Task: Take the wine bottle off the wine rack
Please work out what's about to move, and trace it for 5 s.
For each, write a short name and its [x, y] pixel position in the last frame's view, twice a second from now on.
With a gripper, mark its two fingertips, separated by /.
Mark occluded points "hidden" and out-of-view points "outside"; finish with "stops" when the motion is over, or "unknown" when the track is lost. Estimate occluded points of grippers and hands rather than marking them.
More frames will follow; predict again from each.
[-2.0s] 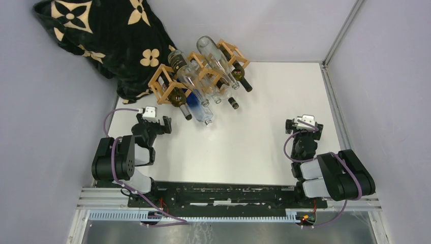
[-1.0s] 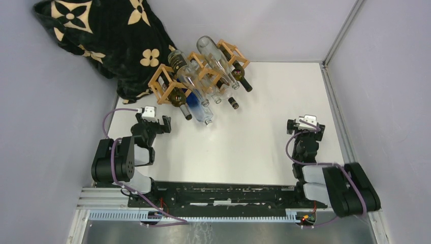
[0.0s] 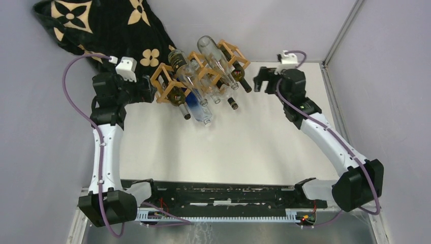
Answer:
clear bottle with dark label: [187, 75] [187, 75] [187, 75] [184, 73] [186, 75] [188, 77] [189, 75] [189, 97] [191, 120] [184, 143] [180, 150]
robot's left gripper: [136, 85]/[156, 88] [140, 89]/[159, 91] [146, 96]/[164, 100] [150, 102]/[166, 107] [150, 112]/[166, 118] [148, 108]/[163, 118] [147, 101]/[162, 115] [148, 97]/[159, 118] [157, 113]/[162, 136] [162, 128]/[164, 150] [166, 143]/[165, 164]
robot's right gripper: [255, 78]/[275, 78] [203, 90]/[217, 82] [194, 99]/[205, 92] [194, 99]/[200, 97] [195, 100]/[200, 98] [200, 102]/[204, 102] [205, 101]/[208, 101] [210, 119]/[213, 118] [214, 139]/[218, 136] [207, 154]/[210, 151] [203, 154]/[206, 150]

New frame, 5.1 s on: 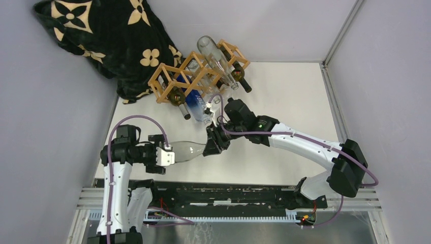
clear bottle with dark label: [179, 152] [179, 148] [181, 140] [182, 132] [183, 120] [183, 120] [183, 121] [192, 126] [227, 122] [261, 105] [278, 93]
robot's left gripper: [166, 143]/[166, 164] [168, 140]/[170, 161] [171, 145]/[172, 162] [170, 132]/[175, 150] [173, 123]/[180, 140] [174, 123]/[182, 140] [175, 123]/[182, 140] [173, 118]/[182, 135] [168, 111]/[179, 124] [156, 106]/[171, 114] [154, 108]/[170, 115]
robot's right gripper: [203, 154]/[206, 150] [200, 148]/[204, 143] [197, 145]/[200, 140] [193, 134]/[199, 126] [189, 125]/[198, 112] [184, 114]/[195, 105] [182, 101]/[189, 97] [188, 106]/[194, 102] [220, 102]/[228, 97] [259, 84]/[267, 82] [279, 71]/[288, 71]

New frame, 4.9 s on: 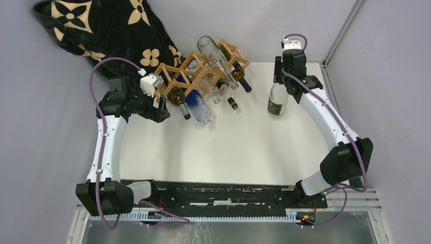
clear bottle with dark label: [278, 96] [277, 72] [273, 72] [268, 70] [266, 67] stops
robot's left gripper: [154, 108]/[170, 115] [154, 109]/[170, 116] [154, 111]/[170, 118] [155, 112]/[171, 118] [156, 112]/[171, 118] [154, 115]/[170, 121] [152, 119]/[168, 126] [150, 130]/[167, 137] stops
robot's right gripper: [278, 74]/[287, 74] [280, 51]/[288, 51] [275, 52]/[282, 52] [270, 46]/[278, 46] [264, 46]/[276, 46] [263, 36]/[283, 37] [264, 41]/[285, 42] [227, 77]/[240, 73] [222, 84]/[231, 82] [219, 82]/[226, 81] [218, 79]/[228, 78]

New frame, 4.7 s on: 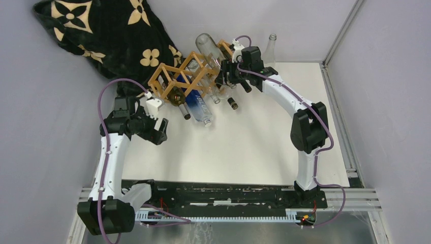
plain clear glass bottle: [215, 58] [215, 58] [216, 59] [217, 61] [222, 70] [225, 71] [213, 104] [201, 129] [189, 145] [184, 149] [182, 149]
robot's left gripper: [151, 129]/[166, 138] [151, 128]/[166, 138] [151, 127]/[166, 137] [150, 126]/[166, 136] [151, 123]/[166, 134] [153, 119]/[167, 132] [160, 109]/[170, 129] [164, 109]/[169, 132] [168, 134]/[168, 156] stops
robot's right gripper: [216, 81]/[226, 79] [219, 75]/[228, 74] [221, 76]/[224, 77] [224, 78]/[228, 79] [232, 87]/[235, 89] [235, 90]/[237, 92] [232, 115]/[235, 114] [223, 148]/[227, 146] [207, 156]/[211, 152] [203, 159]/[207, 155] [201, 158]/[205, 153]

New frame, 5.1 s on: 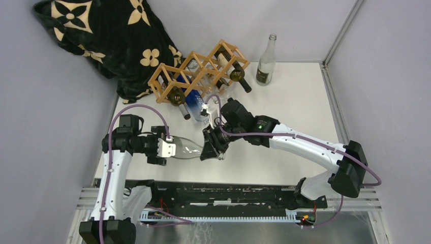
plain clear glass bottle: [181, 148] [181, 142] [183, 126] [183, 117] [179, 113] [182, 114] [212, 113] [257, 101] [282, 91] [285, 74] [288, 78]
robot's left gripper: [169, 135]/[168, 156] [168, 129]/[169, 149] [174, 121]/[180, 141] [178, 118]/[184, 137] [177, 119]/[185, 136] [177, 123]/[184, 139] [171, 117]/[181, 133] [167, 108]/[179, 122] [164, 106]/[177, 120] stops
robot's right gripper: [201, 158]/[204, 154] [195, 153]/[201, 142] [195, 128]/[202, 111] [193, 111]/[199, 97] [182, 97]/[187, 91] [176, 94]/[182, 89] [209, 87]/[216, 83] [257, 78]/[266, 76] [285, 69]/[295, 70] [289, 54]/[298, 55] [292, 56]/[300, 58]

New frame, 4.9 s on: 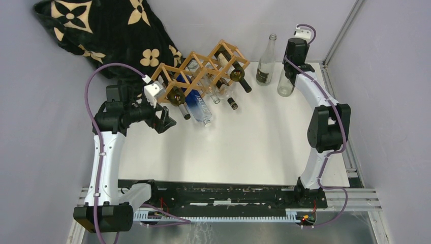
dark green wine bottle: [174, 94] [174, 94] [174, 94] [174, 94] [174, 94] [174, 94] [174, 93] [178, 99] [186, 108] [187, 115] [185, 127]
robot's left gripper: [163, 108]/[176, 122] [163, 110]/[176, 123] [157, 105]/[171, 117] [148, 102]/[165, 113] [145, 108]/[162, 120] [148, 111]/[163, 124] [150, 113]/[165, 127] [152, 117]/[166, 132] [154, 117]/[165, 134] [158, 116]/[168, 135] [162, 116]/[168, 137]
robot's right gripper: [292, 56]/[300, 58] [288, 47]/[306, 51] [292, 43]/[315, 49] [210, 86]/[227, 80] [181, 113]/[194, 107] [173, 114]/[186, 109] [177, 112]/[182, 111] [182, 117]/[186, 116] [193, 129]/[198, 128] [200, 137]/[204, 136] [202, 147]/[206, 145]

